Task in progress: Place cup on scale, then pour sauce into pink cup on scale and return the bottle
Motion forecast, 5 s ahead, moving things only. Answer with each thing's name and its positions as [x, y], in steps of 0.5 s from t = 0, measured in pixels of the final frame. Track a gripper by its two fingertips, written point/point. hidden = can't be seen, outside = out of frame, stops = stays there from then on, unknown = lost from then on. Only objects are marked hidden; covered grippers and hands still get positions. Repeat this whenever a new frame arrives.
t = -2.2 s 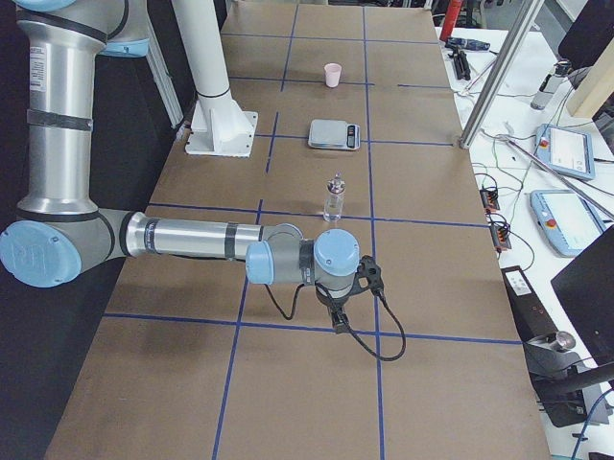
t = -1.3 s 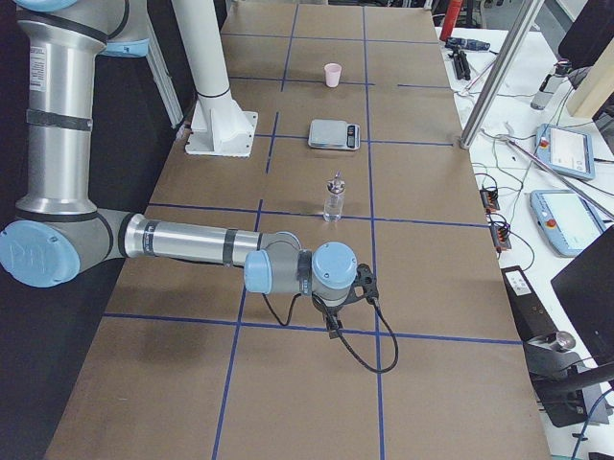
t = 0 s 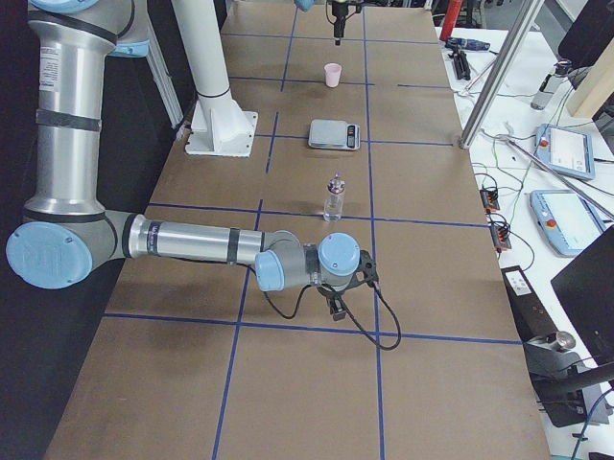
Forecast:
pink cup: [332, 75] [332, 75] [332, 75] [331, 75] [330, 87] [330, 101] [329, 115] [330, 118] stops
robot's left gripper: [341, 40]/[337, 47] [335, 54]/[332, 62] [333, 63]/[331, 70] [332, 69]/[332, 69] [336, 70]/[336, 70] [333, 92]/[333, 93] [329, 108]/[329, 108] [328, 114]/[328, 114] stops

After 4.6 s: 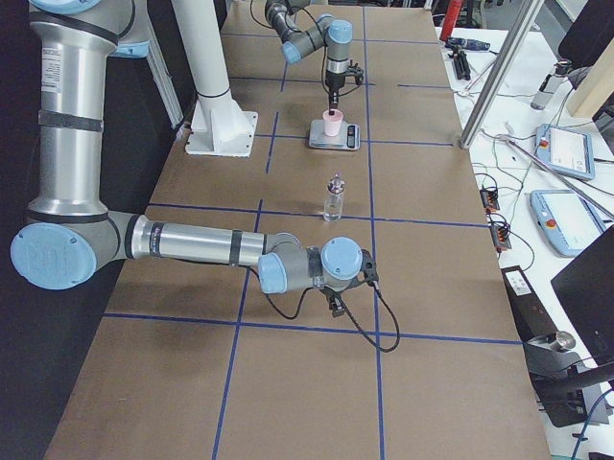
robot's left gripper: [331, 115]/[331, 116] [330, 110]/[330, 114] [336, 84]/[336, 90] [338, 79]/[339, 84] [340, 78]/[341, 83] [342, 77]/[343, 83] [348, 71]/[348, 78] [350, 55]/[348, 64] stops
robot's right gripper: [322, 276]/[332, 306] [326, 271]/[335, 301] [327, 241]/[332, 269] [315, 204]/[317, 230] [306, 187]/[308, 210] [308, 184]/[309, 204] [320, 186]/[319, 206] [328, 191]/[326, 210] [331, 188]/[329, 208] [331, 194]/[329, 213] [334, 194]/[332, 213]

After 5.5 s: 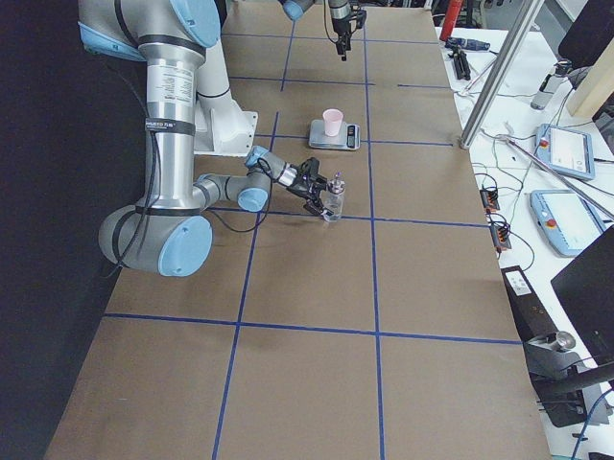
clear glass sauce bottle: [334, 199] [334, 201] [335, 198] [337, 192] [338, 185] [341, 169] [342, 156] [342, 146] [341, 140] stops
robot's left gripper: [348, 52]/[344, 61] [348, 52]/[344, 61] [348, 52]/[344, 61] [348, 52]/[344, 61] [348, 52]/[344, 61] [348, 50]/[344, 59] [348, 49]/[344, 58] [352, 42]/[347, 52] [353, 37]/[348, 47] stops
robot's right gripper: [335, 195]/[333, 214] [336, 203]/[334, 223] [336, 203]/[335, 221] [339, 199]/[339, 213] [342, 187]/[343, 200] [343, 174]/[345, 183] [345, 154]/[348, 160] [344, 146]/[348, 147] [342, 151]/[347, 148] [340, 151]/[346, 145] [341, 149]/[347, 140]

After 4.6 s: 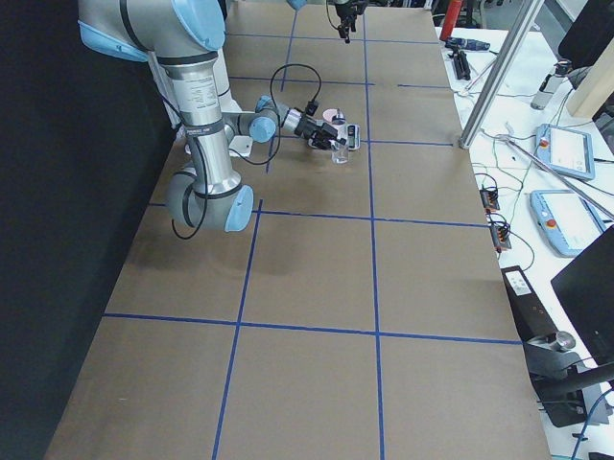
clear glass sauce bottle: [340, 140] [340, 139] [340, 138] [341, 137] [341, 134] [341, 132] stops
robot's right gripper: [341, 150]/[346, 144] [341, 148]/[347, 139] [342, 148]/[348, 138] [344, 147]/[350, 135] [344, 147]/[351, 133] [345, 143]/[352, 129] [346, 141]/[352, 126] [346, 139]/[352, 123] [346, 134]/[353, 118] stops

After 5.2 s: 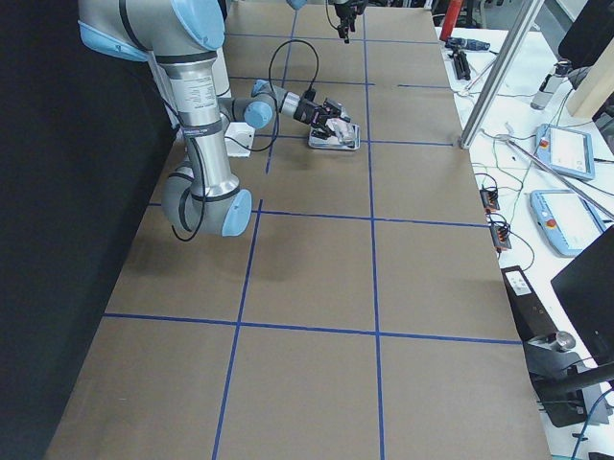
clear glass sauce bottle: [341, 128] [339, 130] [337, 132] [336, 135] [335, 156] [334, 178] [333, 184] [333, 190] stops
robot's right gripper: [343, 137]/[350, 123] [340, 139]/[346, 132] [334, 137]/[337, 143] [337, 138]/[337, 150] [340, 162]/[337, 175] [339, 180]/[335, 192] [338, 192]/[335, 204] [337, 192]/[332, 209] [331, 190]/[326, 209] [316, 187]/[312, 206] [302, 199]/[299, 218]

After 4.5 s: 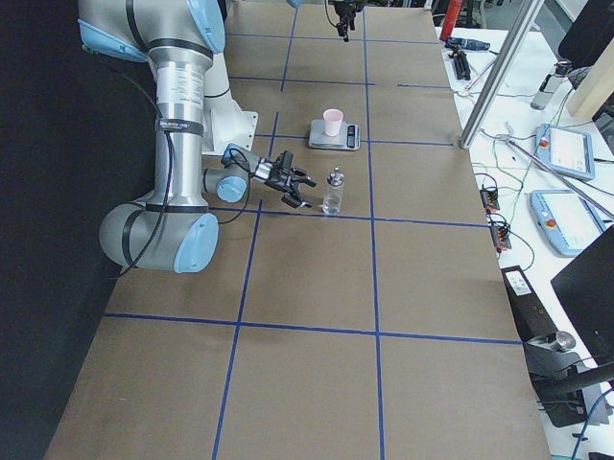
robot's left gripper: [352, 32]/[346, 42] [352, 32]/[346, 43] [352, 32]/[346, 43] [352, 33]/[346, 43] [356, 23]/[350, 32] [369, 1]/[362, 10] outside outside outside outside outside
robot's right gripper: [317, 187]/[313, 206] [302, 199]/[300, 218] [302, 214]/[301, 233] [313, 233]/[315, 252] [325, 253]/[331, 276] [337, 269]/[346, 297] [334, 276]/[341, 307] [335, 280]/[342, 313] [348, 281]/[356, 313] [349, 284]/[356, 317] [352, 282]/[360, 313]

